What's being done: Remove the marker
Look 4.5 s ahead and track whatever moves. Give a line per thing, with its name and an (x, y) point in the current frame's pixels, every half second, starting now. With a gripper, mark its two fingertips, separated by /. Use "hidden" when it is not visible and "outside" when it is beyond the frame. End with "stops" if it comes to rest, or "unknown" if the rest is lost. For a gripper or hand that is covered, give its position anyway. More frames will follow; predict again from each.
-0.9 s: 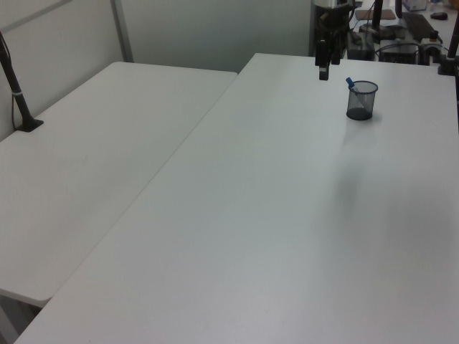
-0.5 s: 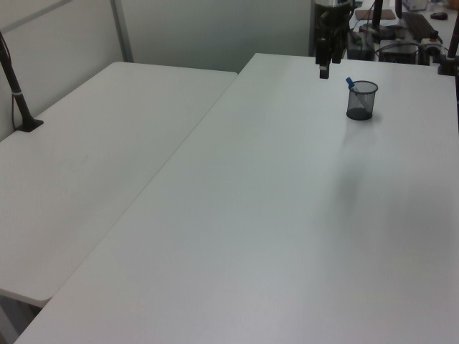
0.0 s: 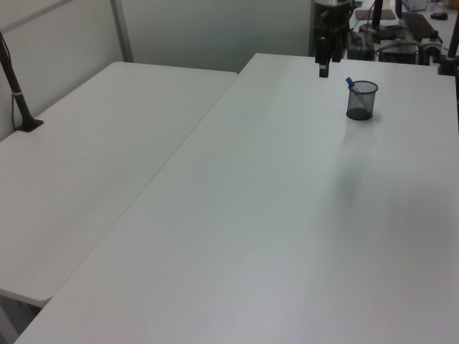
white marker with blue cap: (358, 95) (358, 95) (358, 95) (358, 95) (360, 94) (363, 79) (367, 72) (368, 98) (358, 127) (354, 136)
gripper: (336, 62)/(324, 76) (340, 49)/(328, 63) (352, 57)/(344, 71) (349, 79)/(346, 87) (349, 82)/(348, 85) (350, 67)/(349, 70) (359, 49)/(357, 51) (354, 83)/(352, 85) (344, 109)/(342, 112) (333, 101)/(325, 114)

